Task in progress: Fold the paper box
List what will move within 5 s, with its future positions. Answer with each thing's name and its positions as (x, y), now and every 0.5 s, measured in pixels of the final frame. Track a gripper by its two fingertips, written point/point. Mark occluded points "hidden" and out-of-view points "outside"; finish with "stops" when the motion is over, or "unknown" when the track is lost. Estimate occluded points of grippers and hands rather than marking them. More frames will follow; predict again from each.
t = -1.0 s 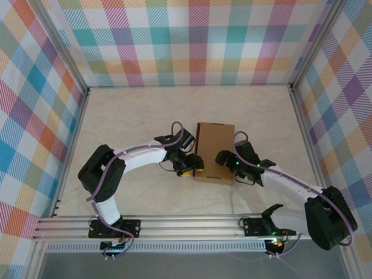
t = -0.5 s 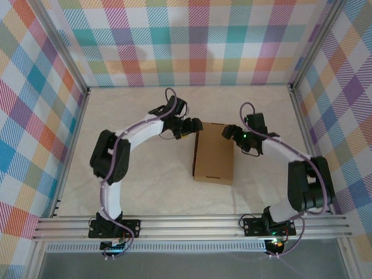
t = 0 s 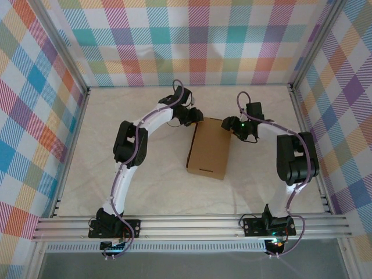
brown cardboard box: (209, 148) (207, 145) (205, 140) (205, 142) (208, 146) (211, 150) (211, 150) (210, 151) (211, 148) (212, 145) (213, 143)
robot's left gripper: (197, 123)/(203, 121) (199, 120)/(203, 119) (200, 116)/(204, 115) (196, 118)/(206, 115) (194, 128)/(209, 124) (188, 141)/(200, 137) (187, 170)/(200, 166) (192, 172)/(198, 170) (195, 169)/(199, 167) (196, 159)/(200, 157) (190, 158)/(202, 155)
robot's right gripper: (222, 126)/(231, 132) (222, 127)/(228, 131) (221, 123)/(226, 127) (218, 122)/(226, 127) (217, 127)/(229, 134) (222, 140)/(234, 147) (218, 158)/(230, 167) (219, 163)/(228, 170) (219, 157)/(225, 162) (222, 150)/(228, 156) (222, 151)/(233, 160)

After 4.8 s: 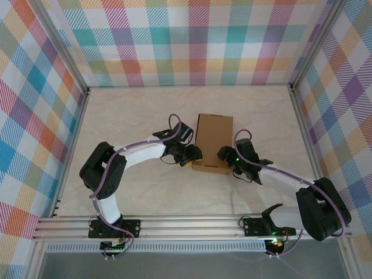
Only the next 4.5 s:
brown cardboard box: (213, 144) (212, 143) (212, 142) (209, 141) (209, 140) (209, 138) (206, 138) (202, 140) stops
robot's left gripper: (193, 162)/(201, 159) (187, 140)/(201, 137) (190, 118)/(201, 114) (186, 117)/(194, 115) (190, 117)/(195, 115) (192, 115)/(195, 114) (190, 115)/(196, 112) (183, 116)/(198, 110) (145, 119)/(164, 119) (118, 139)/(138, 139)
robot's right gripper: (220, 153)/(230, 162) (226, 139)/(238, 149) (221, 118)/(229, 122) (216, 116)/(223, 119) (216, 118)/(223, 121) (215, 116)/(221, 118) (214, 115)/(220, 117) (215, 115)/(230, 120) (240, 125)/(259, 126) (245, 137)/(264, 137)

